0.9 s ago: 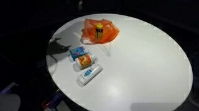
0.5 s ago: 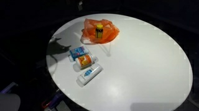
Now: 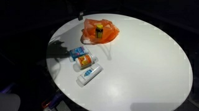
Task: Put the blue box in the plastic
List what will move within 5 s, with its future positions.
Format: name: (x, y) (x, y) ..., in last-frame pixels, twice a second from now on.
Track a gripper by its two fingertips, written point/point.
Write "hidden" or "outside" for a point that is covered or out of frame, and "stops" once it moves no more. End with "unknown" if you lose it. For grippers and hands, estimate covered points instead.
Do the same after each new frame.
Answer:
blue box: (79, 53) (79, 53) (79, 53) (79, 53) (79, 53) (81, 54) (84, 45) (88, 29) (87, 30) (83, 27) (82, 27)
black robot gripper: (81, 20)/(72, 13) (80, 33)/(72, 25) (78, 46)/(71, 36) (77, 56)/(71, 45) (80, 60)/(74, 49) (80, 59)/(76, 51) (83, 50)/(79, 43) (88, 33)/(83, 27) (87, 33)/(82, 27) (84, 30)/(79, 25) (83, 30)/(77, 25)

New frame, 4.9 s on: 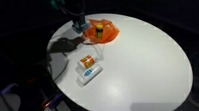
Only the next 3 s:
blue box: (81, 27) (84, 28) (88, 28) (92, 29) (92, 33) stops
black robot gripper: (82, 30)/(77, 24) (86, 31)/(80, 26) (91, 31)/(84, 27) (95, 30)/(87, 26) (93, 29)/(84, 23) (92, 22)/(82, 16) (90, 17)/(81, 10)

